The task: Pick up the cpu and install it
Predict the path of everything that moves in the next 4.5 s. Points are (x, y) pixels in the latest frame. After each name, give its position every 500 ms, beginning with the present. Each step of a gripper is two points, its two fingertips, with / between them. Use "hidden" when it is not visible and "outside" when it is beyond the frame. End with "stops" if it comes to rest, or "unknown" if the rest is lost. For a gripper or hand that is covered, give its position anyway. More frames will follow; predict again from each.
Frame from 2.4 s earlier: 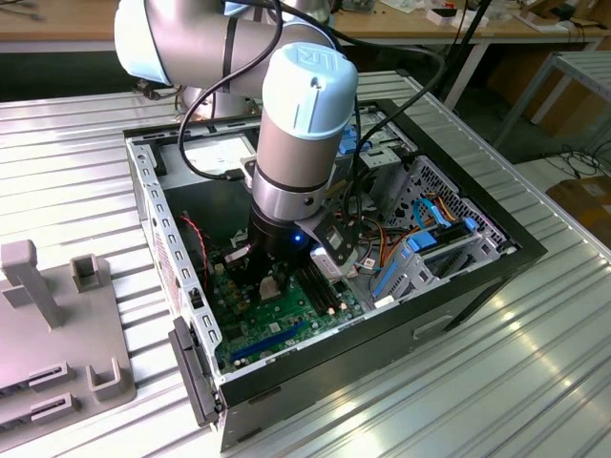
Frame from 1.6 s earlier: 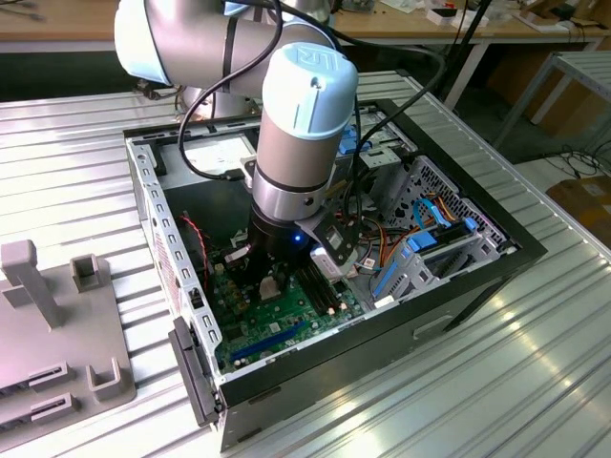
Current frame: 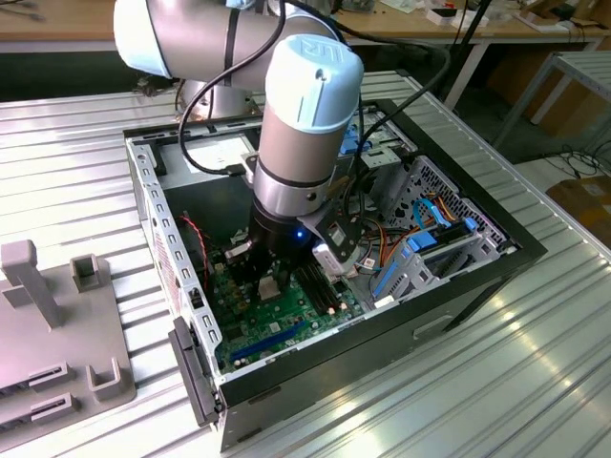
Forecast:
gripper: (281, 282)/(253, 292) (282, 277)/(253, 287) (272, 280)/(264, 283) (270, 281)/(266, 282) (269, 281)/(266, 282) (269, 281)/(266, 282) (270, 281)/(266, 282) (273, 274)/(270, 275) (277, 271)/(274, 272) (282, 270)/(278, 271)

